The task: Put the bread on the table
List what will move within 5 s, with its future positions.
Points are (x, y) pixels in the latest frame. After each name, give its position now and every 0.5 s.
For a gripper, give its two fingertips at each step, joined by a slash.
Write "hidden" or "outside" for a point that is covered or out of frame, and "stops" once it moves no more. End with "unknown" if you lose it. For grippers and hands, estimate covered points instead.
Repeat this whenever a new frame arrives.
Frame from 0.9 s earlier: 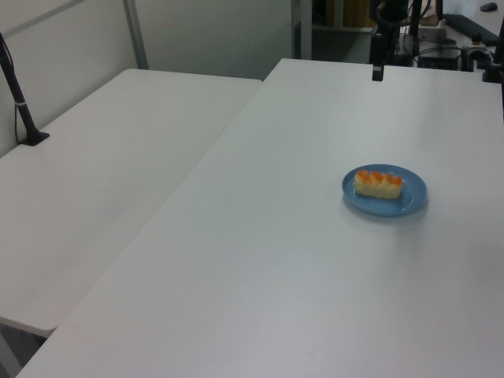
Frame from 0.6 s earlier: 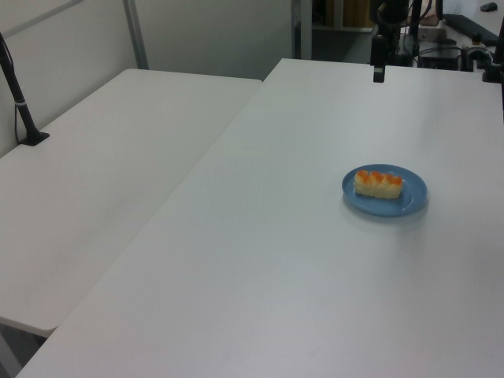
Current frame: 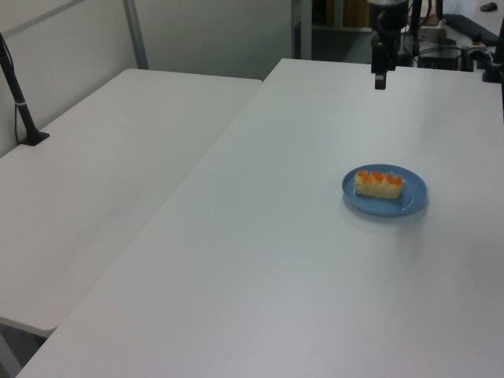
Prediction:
yellow bread with orange top: (378, 184) (378, 184) (378, 184) (378, 183) (371, 173) (333, 147) (310, 164) (304, 168) stops
gripper: (389, 72)/(379, 89) (388, 123)/(380, 142) (384, 165)/(376, 184) (381, 177)/(377, 189) (376, 167)/(372, 177) (335, 139)/(330, 148) (314, 158)/(309, 168) (308, 162)/(304, 173) (310, 159)/(301, 177) (309, 113)/(296, 132) (360, 56)/(347, 75)

